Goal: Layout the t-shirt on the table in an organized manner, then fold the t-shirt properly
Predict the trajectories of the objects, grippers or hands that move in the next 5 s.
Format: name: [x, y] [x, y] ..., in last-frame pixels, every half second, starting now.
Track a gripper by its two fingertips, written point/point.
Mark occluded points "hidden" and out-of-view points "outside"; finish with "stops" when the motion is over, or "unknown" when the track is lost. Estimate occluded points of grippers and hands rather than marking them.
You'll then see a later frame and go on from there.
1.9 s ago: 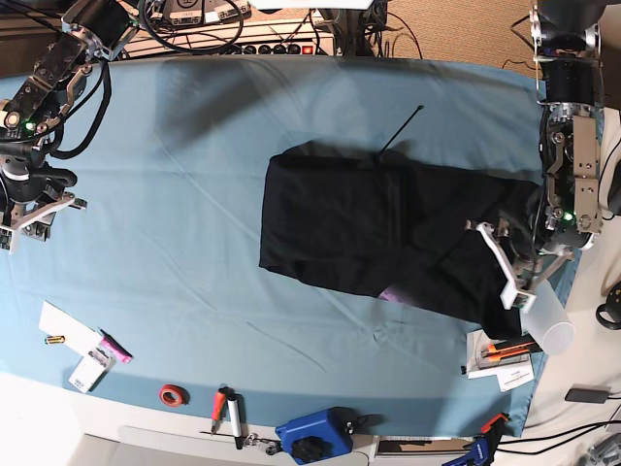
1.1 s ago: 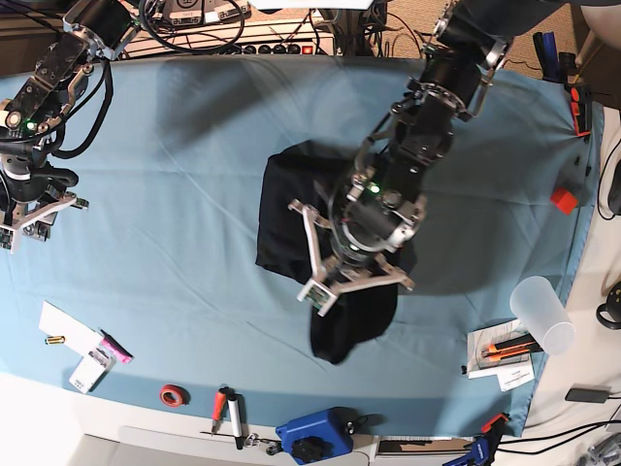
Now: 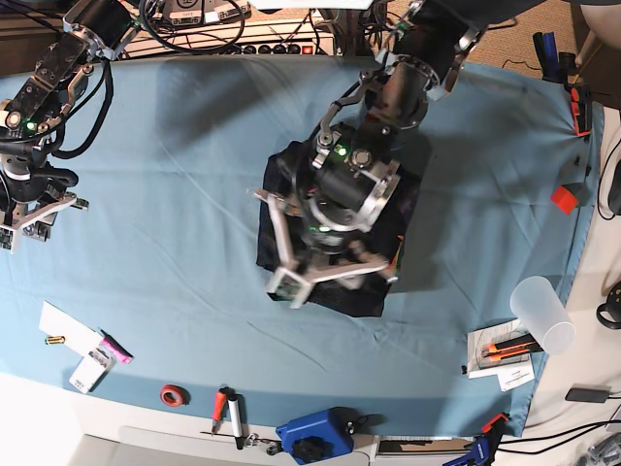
black printed t-shirt: [336, 229] [336, 229] [336, 229] [333, 224] [332, 221] [332, 222] [332, 223] [333, 224] [330, 225] [295, 207] [231, 201]
black zip tie: hidden hidden hidden [387, 145] [387, 145] [387, 145] [387, 145] [387, 145] [380, 142] [346, 126] [286, 124]
robot's left gripper: [322, 285]/[291, 265] [300, 199]/[273, 179] [324, 239]/[293, 218] [383, 217]/[370, 212] [383, 217]/[371, 212] [390, 230]/[363, 219] [403, 254]/[374, 243] [403, 254]/[374, 242] [397, 252]/[368, 241] stops
robot's right gripper: [50, 222]/[34, 217] [80, 239]/[64, 236] [178, 252]/[167, 256] [316, 237]/[308, 243] [324, 217]/[316, 221] [314, 245]/[290, 260] [232, 224]/[210, 223] [283, 207]/[269, 206] [322, 218]/[311, 218] [312, 195]/[310, 196] [184, 208]/[181, 210]

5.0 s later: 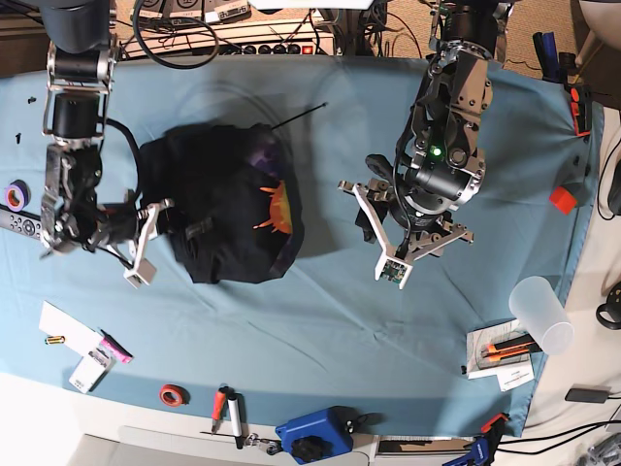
black printed t-shirt: [224, 202] [232, 233] [275, 252] [280, 288] [282, 294] [285, 285] [287, 280] [289, 278] [288, 276] [285, 273] [283, 271]
robot's left gripper: [396, 253]/[367, 242] [412, 258]/[383, 246] [434, 259]/[405, 250] [434, 259]/[405, 249] [432, 258]/[402, 248] [431, 257]/[401, 248] [428, 257]/[399, 247] [425, 248]/[396, 238] [407, 262]/[406, 262] [415, 249]/[414, 249] [468, 217]/[467, 216]
robot's right gripper: [182, 210]/[179, 211] [202, 264]/[200, 268] [283, 290]/[281, 295] [271, 332]/[267, 340] [272, 342]/[265, 349] [260, 342]/[249, 358] [259, 348]/[242, 365] [297, 329]/[275, 340] [282, 270]/[282, 271] [267, 267]/[267, 267] [218, 264]/[218, 264]

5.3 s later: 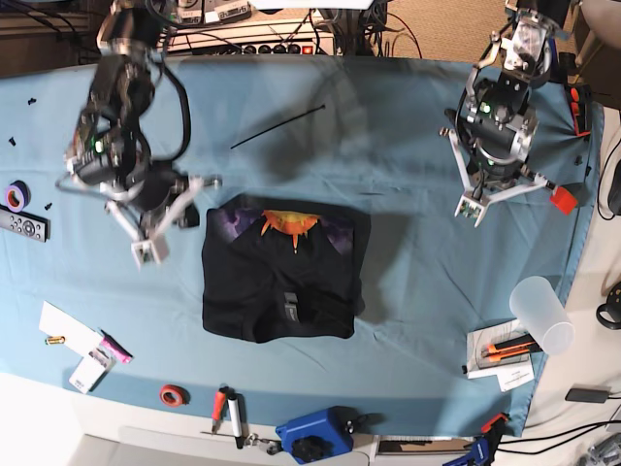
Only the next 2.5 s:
robot's left gripper: [488, 188]/[487, 188] [523, 111]/[523, 111] [525, 33]/[524, 33] outside outside outside
robot's right gripper: [201, 210]/[200, 210] [211, 86]/[210, 87] [210, 0]/[209, 1] outside outside [206, 5]/[206, 5]

